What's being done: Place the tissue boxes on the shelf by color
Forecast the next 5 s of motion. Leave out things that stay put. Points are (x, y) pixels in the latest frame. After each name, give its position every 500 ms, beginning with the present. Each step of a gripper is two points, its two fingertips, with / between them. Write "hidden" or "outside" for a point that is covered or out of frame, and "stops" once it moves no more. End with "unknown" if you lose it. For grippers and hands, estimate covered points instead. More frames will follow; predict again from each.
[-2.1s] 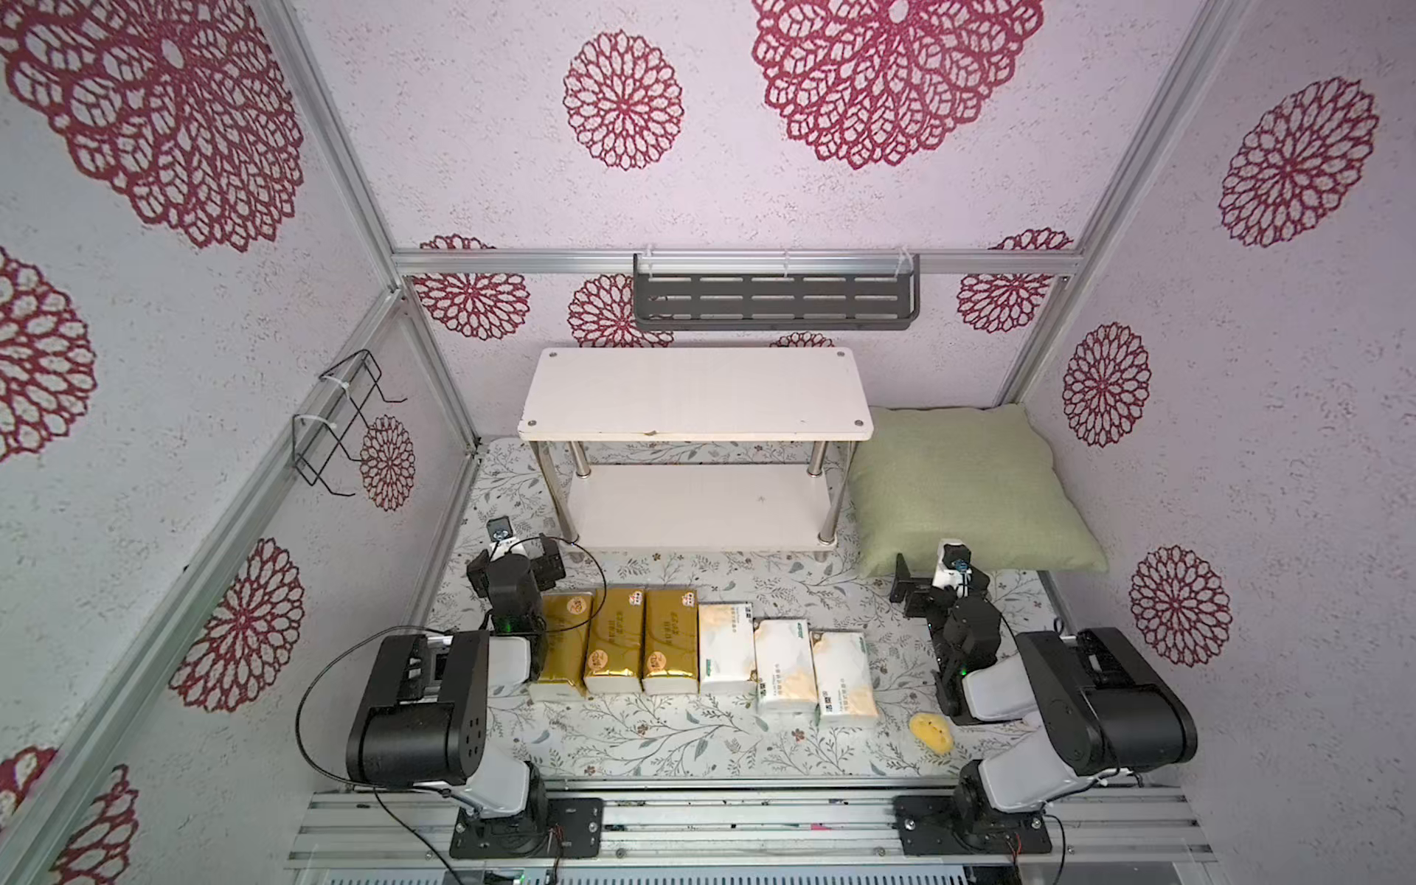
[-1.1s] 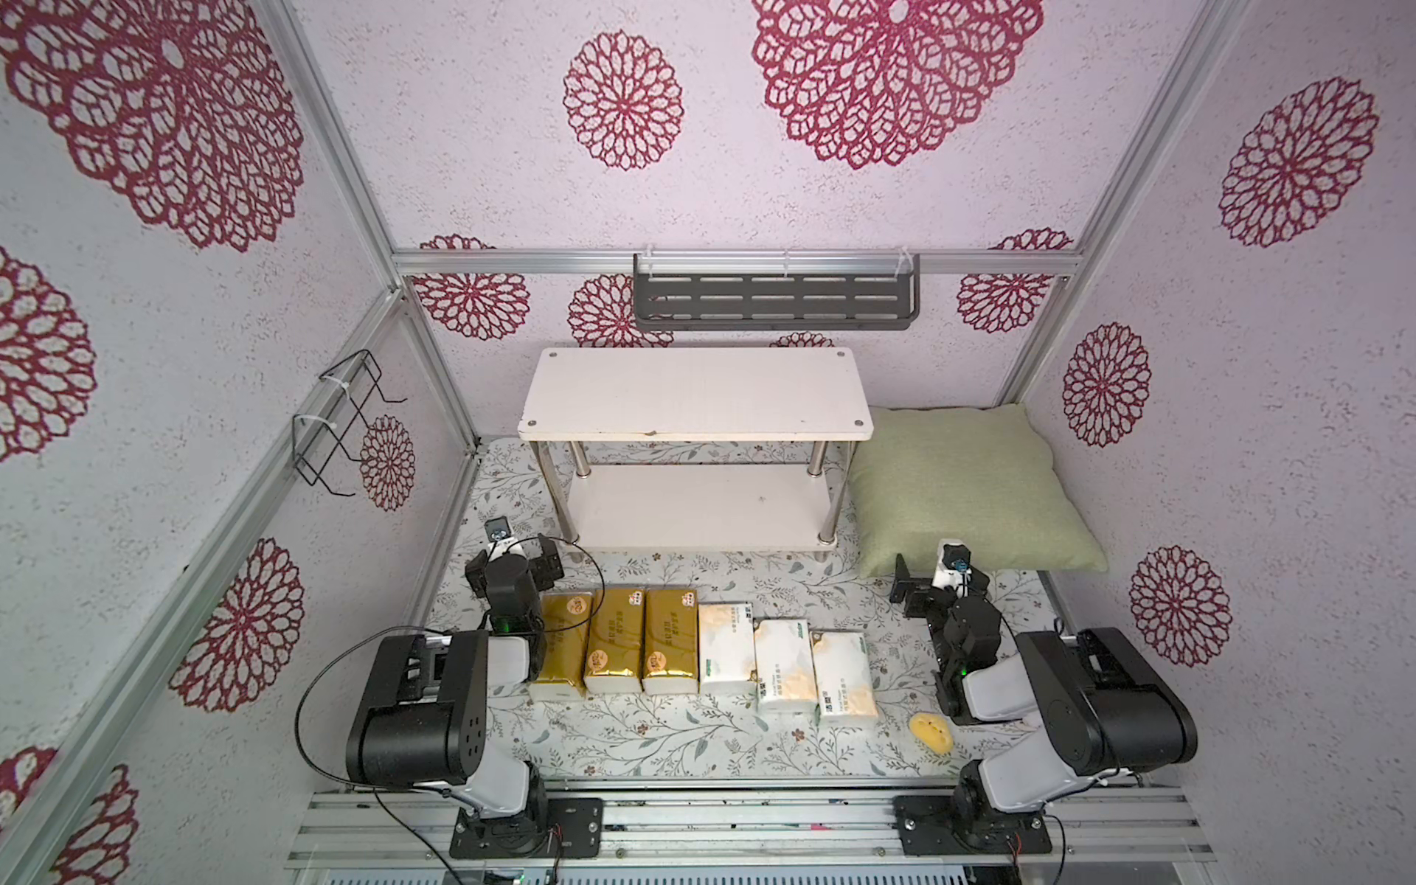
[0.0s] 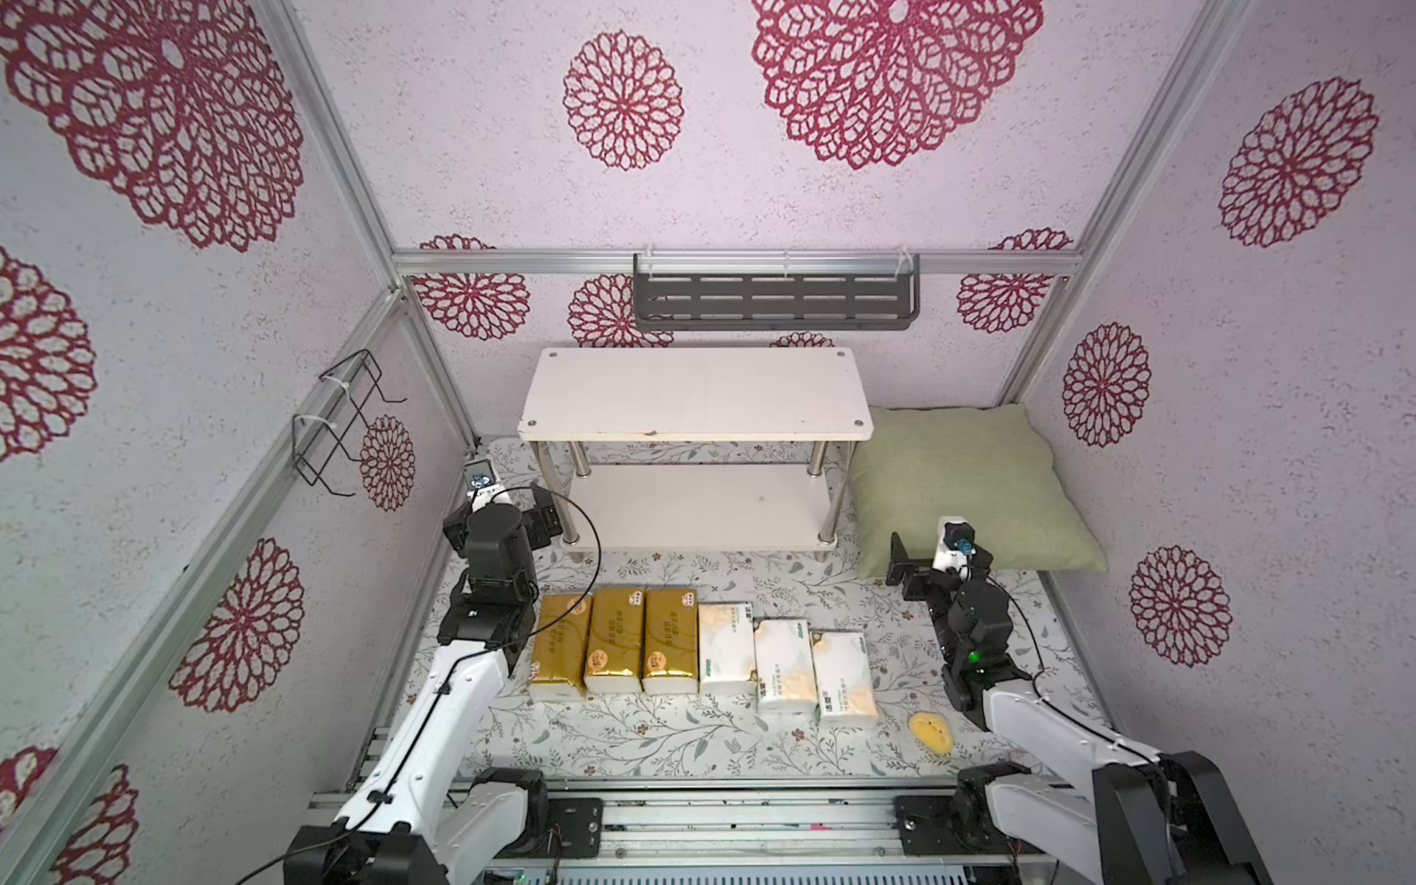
robot's left gripper: (472, 506)/(535, 487) (489, 544)/(555, 523) (492, 560)/(557, 540) (499, 570)/(564, 552) stops
robot's right gripper: (893, 536)/(953, 535) (851, 555)/(908, 553) (820, 619)/(877, 613) (809, 668)/(867, 661) (819, 688)/(877, 684) (817, 688)/(874, 686) (834, 662)/(889, 665) (833, 656)/(891, 658) (833, 671)/(893, 675) stops

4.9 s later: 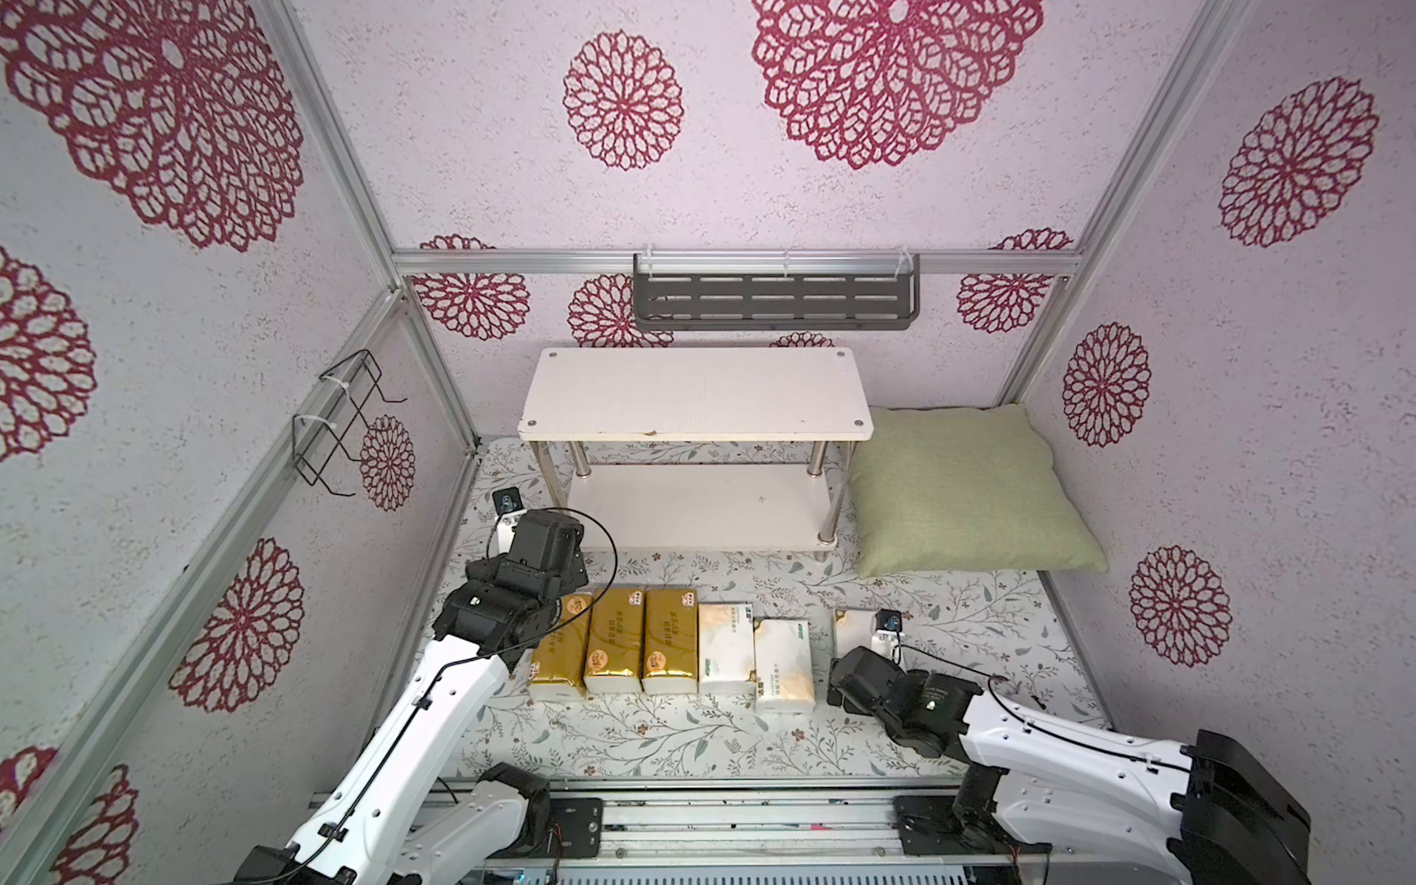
white tissue pack: (861, 657) (861, 657) (859, 655) (857, 651) (842, 630) (802, 578) (776, 532) (771, 510) stops
robot's right gripper: (835, 671)/(894, 679) (834, 672)/(893, 680) (833, 663)/(889, 669) (832, 663)/(884, 667) (821, 644)/(873, 644) (780, 594)/(831, 585) (761, 546)/(807, 538) (756, 523)/(801, 520) (760, 512)/(805, 512) stops

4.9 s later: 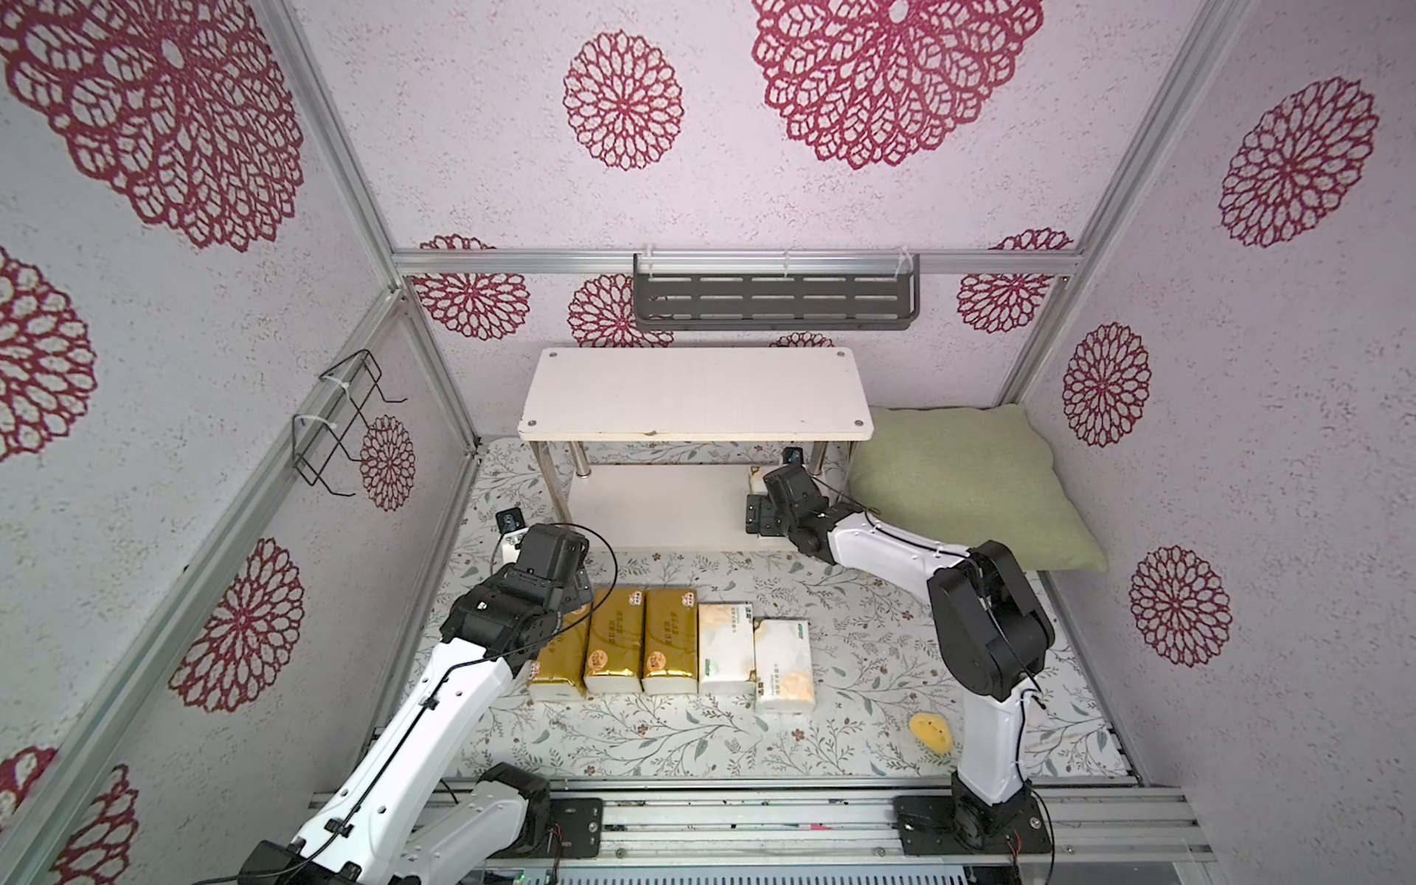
white tissue pack: (783, 664) (783, 664) (783, 664) (783, 664) (783, 664) (783, 664) (783, 664) (783, 664) (783, 664) (802, 647) (798, 627)
robot's right gripper: (755, 506)/(805, 508) (751, 498)/(802, 499) (750, 510)/(803, 509) (755, 544)/(811, 538) (769, 605)/(826, 598) (773, 644)/(831, 639) (761, 671)/(817, 665) (755, 675)/(812, 670) (757, 674)/(811, 672) (784, 652)/(837, 648) (779, 631)/(830, 623)

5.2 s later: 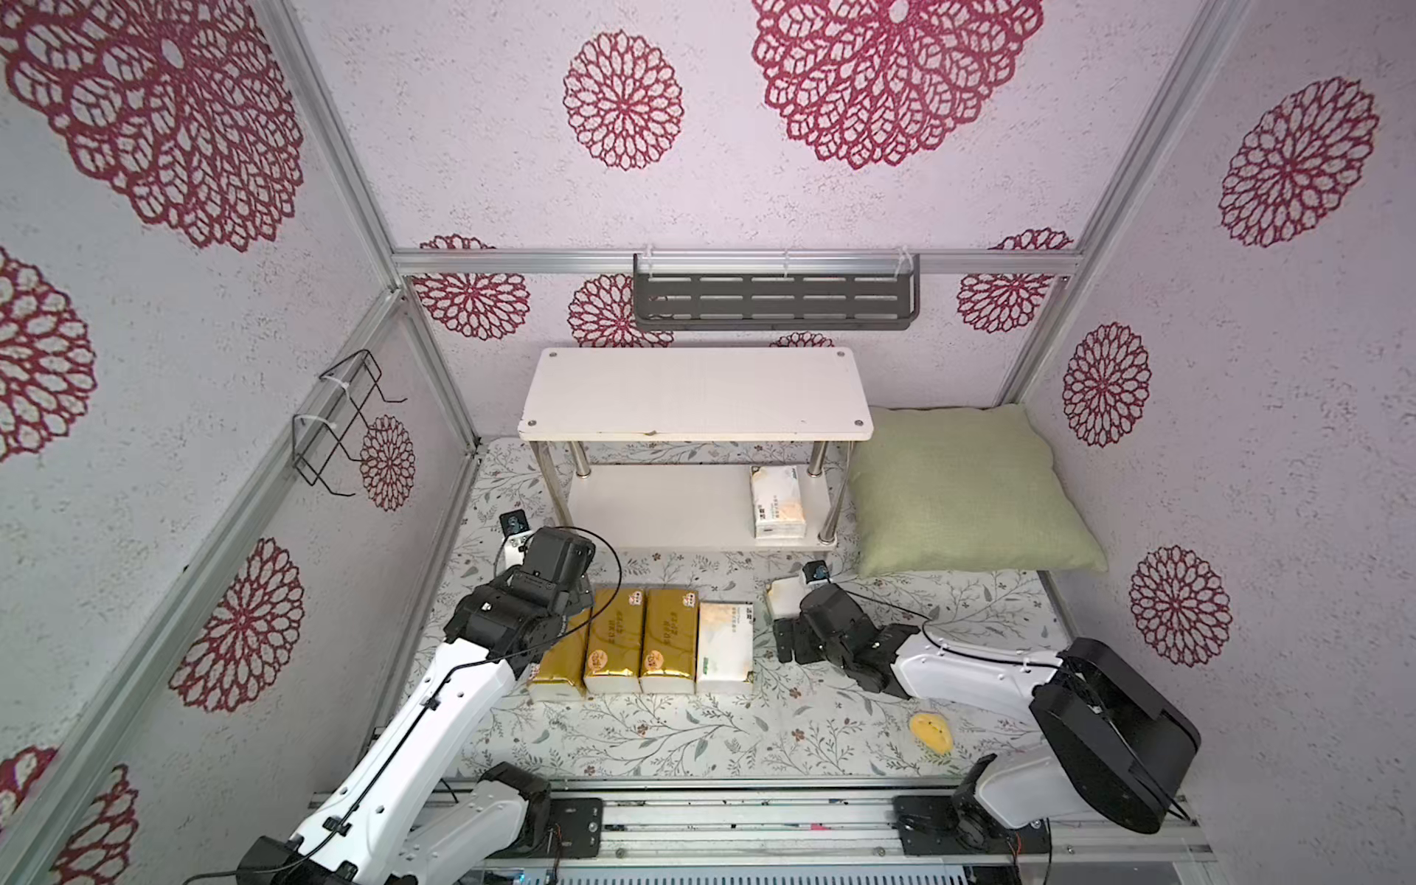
white tissue pack: (796, 619) (796, 619) (799, 619) (798, 618) (797, 617) (805, 613) (802, 616) (788, 603) (763, 587) (726, 559) (708, 523)
robot's right gripper: (776, 630)/(827, 620) (778, 631)/(831, 619) (779, 645)/(831, 632) (777, 646)/(828, 634) (779, 645)/(827, 635) (786, 643)/(835, 633) (784, 649)/(832, 637) (772, 638)/(820, 624) (746, 625)/(794, 609) (704, 596)/(751, 578) (690, 551)/(736, 541)

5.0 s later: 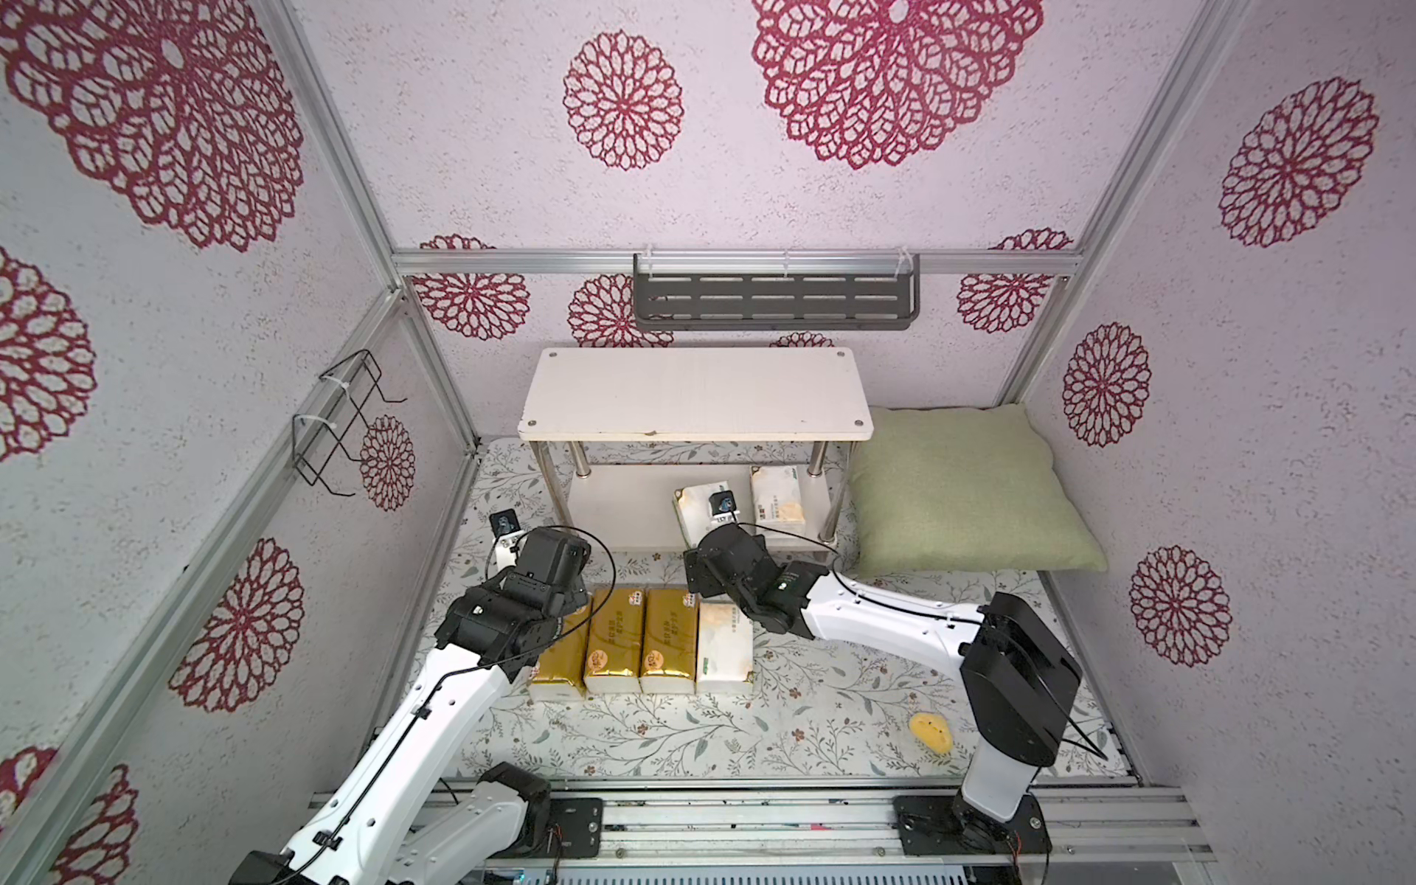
robot's right gripper: (690, 553)/(736, 543) (687, 531)/(732, 525) (687, 520)/(732, 517) (692, 518)/(737, 516) (685, 514)/(735, 513) (684, 513)/(734, 512) (683, 506)/(734, 506) stops

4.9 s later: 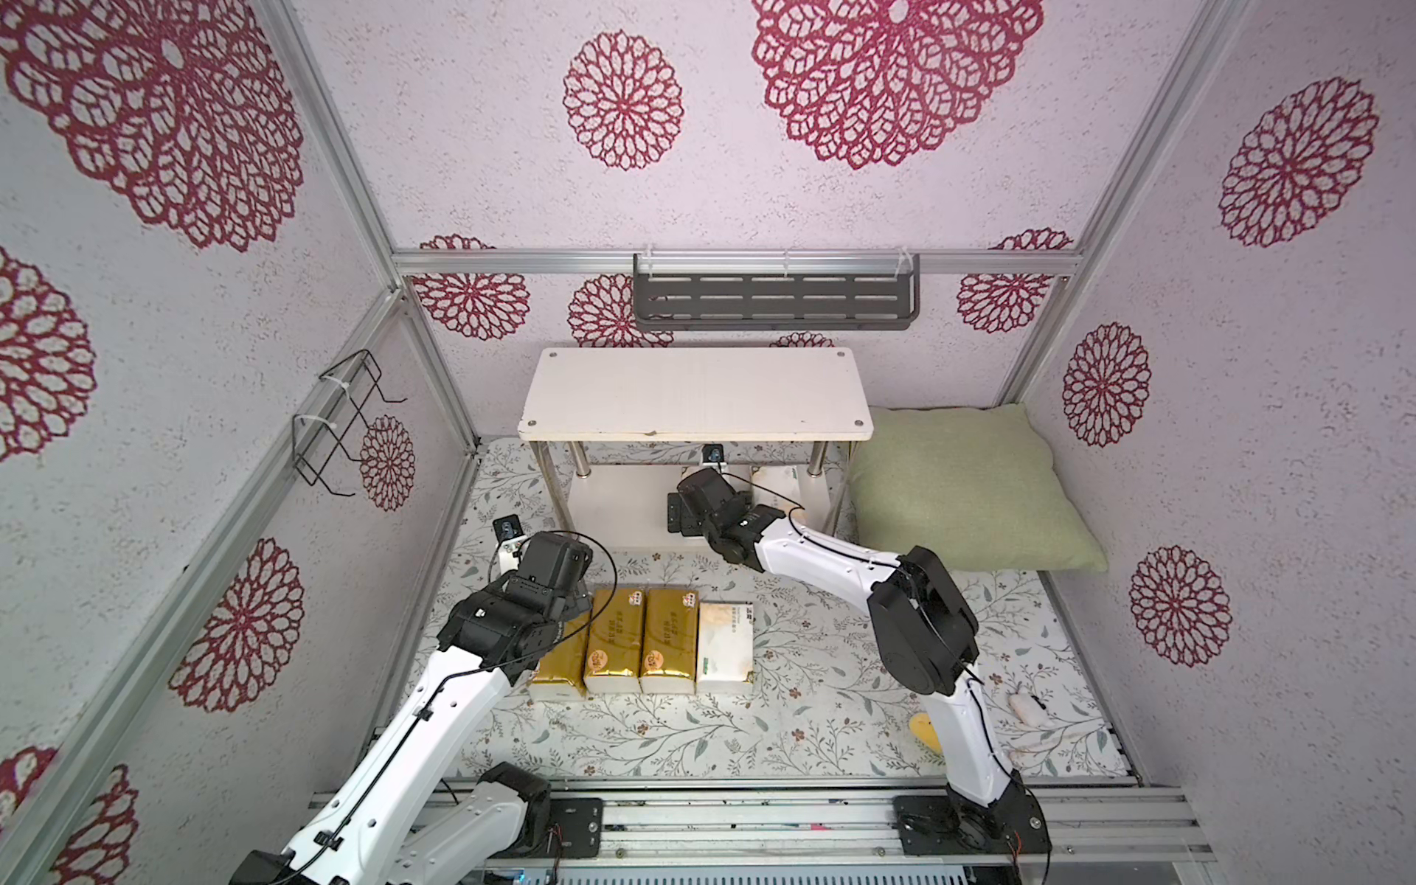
robot's left gripper: (501, 604)/(565, 581) (501, 604)/(565, 581) (500, 604)/(564, 582) (499, 604)/(563, 582) (499, 604)/(563, 582) (499, 604)/(563, 582) (499, 604)/(563, 582) (499, 604)/(563, 582) (509, 605)/(574, 583) (567, 610)/(633, 598) (656, 618)/(719, 618)
robot's right gripper: (678, 500)/(729, 498) (684, 503)/(735, 500) (683, 502)/(735, 499) (683, 509)/(731, 505) (675, 502)/(721, 501) (670, 503)/(720, 503) (671, 506)/(721, 506) (666, 507)/(716, 507) (683, 509)/(735, 509) (708, 543)/(764, 533) (793, 576)/(852, 569)

